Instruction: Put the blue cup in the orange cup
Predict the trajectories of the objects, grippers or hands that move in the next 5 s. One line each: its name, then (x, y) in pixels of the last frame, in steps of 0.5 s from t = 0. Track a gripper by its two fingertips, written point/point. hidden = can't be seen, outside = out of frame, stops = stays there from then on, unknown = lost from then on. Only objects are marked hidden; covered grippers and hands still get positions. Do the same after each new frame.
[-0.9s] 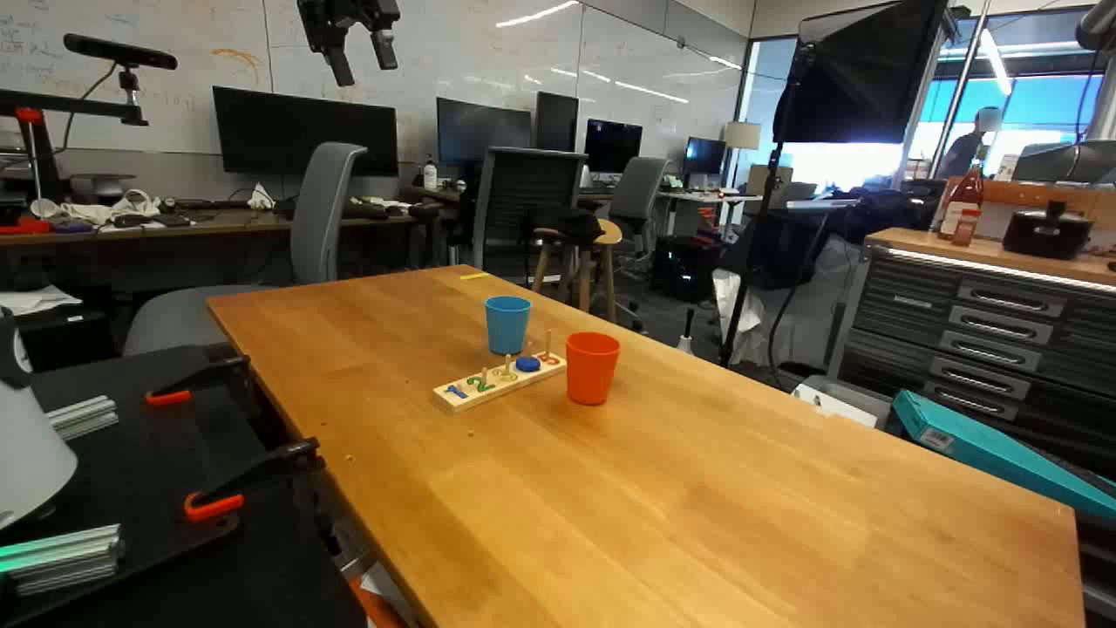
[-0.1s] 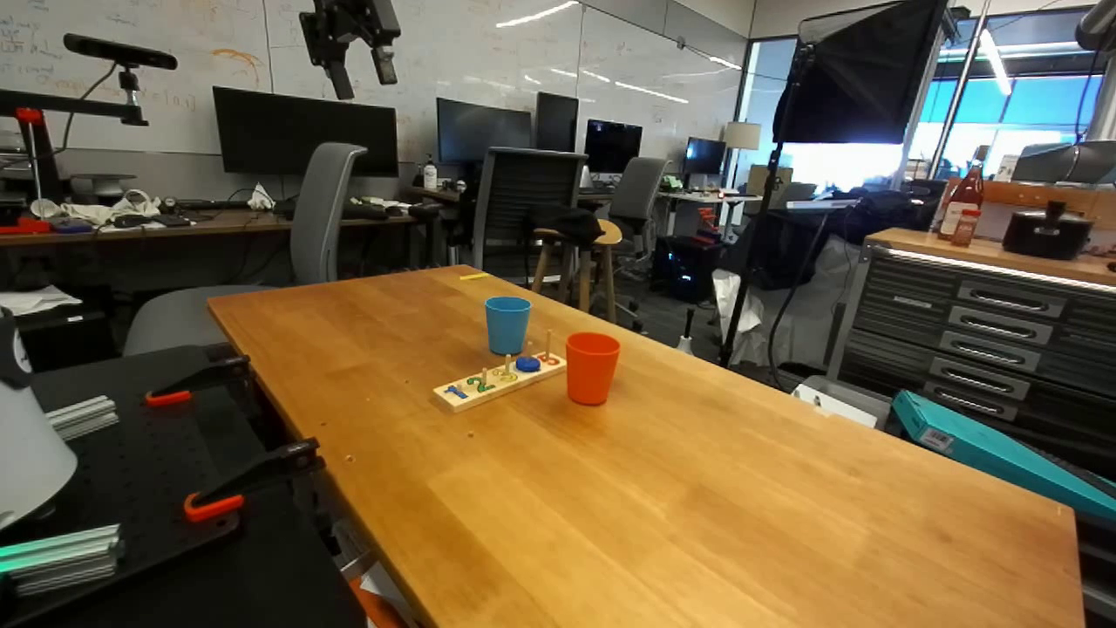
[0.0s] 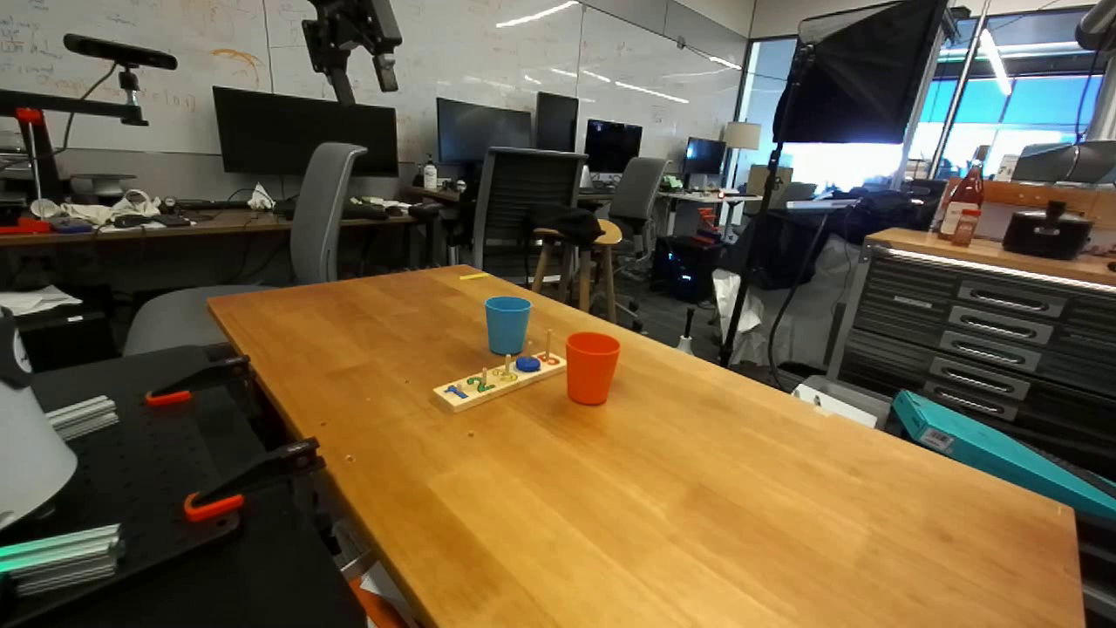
gripper: (391, 91)/(351, 105) (422, 158)/(386, 171) (474, 201)/(441, 214) (488, 254)/(457, 260) (495, 289)/(463, 287) (492, 293)/(461, 290) (501, 289)/(470, 286) (493, 289)/(462, 286) (480, 283)/(448, 282) (514, 281)/(481, 283) (515, 297)/(482, 298)

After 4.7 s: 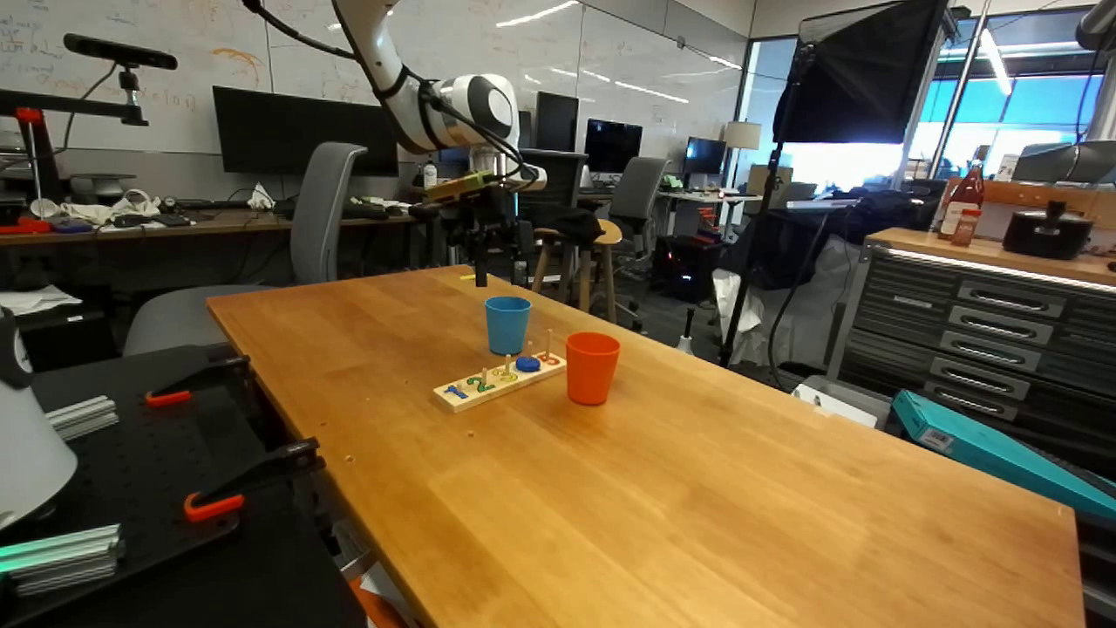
blue cup: (507, 324) (509, 324) (510, 323) (510, 320) (534, 293) (573, 254) (603, 247) (595, 267) (584, 286) (585, 293) (586, 315)
gripper: (517, 284)/(484, 287) (515, 304)/(481, 305) (507, 318)/(488, 317) (500, 317)/(498, 317) (516, 286)/(514, 286) (559, 244)/(557, 245) (600, 249)/(598, 250) (582, 274)/(580, 275) (573, 292)/(571, 292) (576, 296)/(574, 297) (582, 300)/(567, 305)

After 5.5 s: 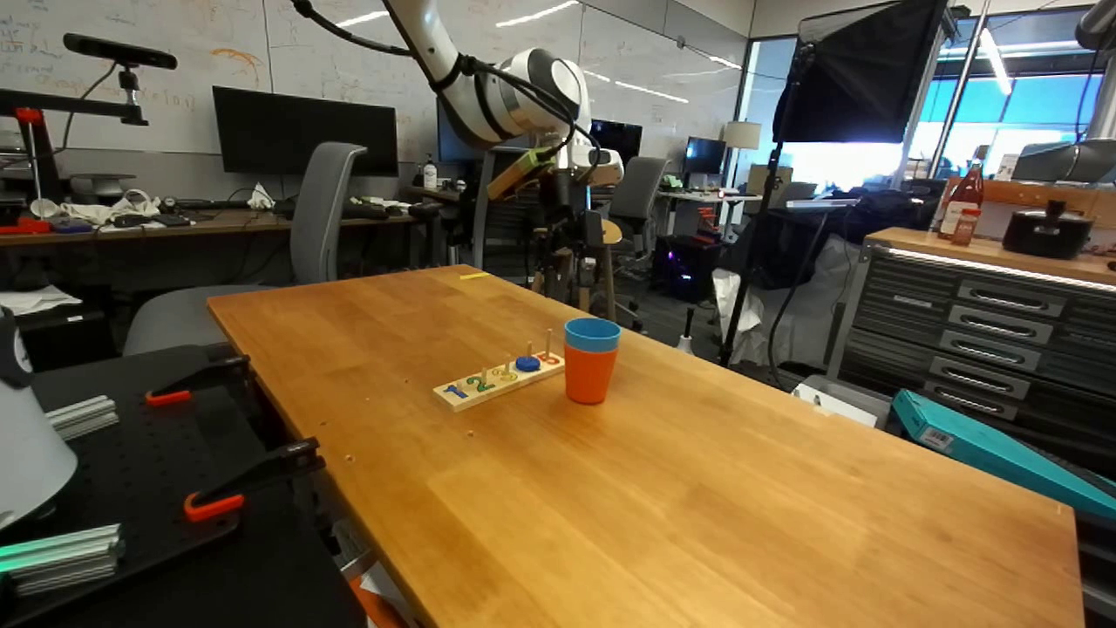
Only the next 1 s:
gripper: (586, 289)/(555, 299) (558, 245)/(525, 246) (550, 212)/(516, 209)

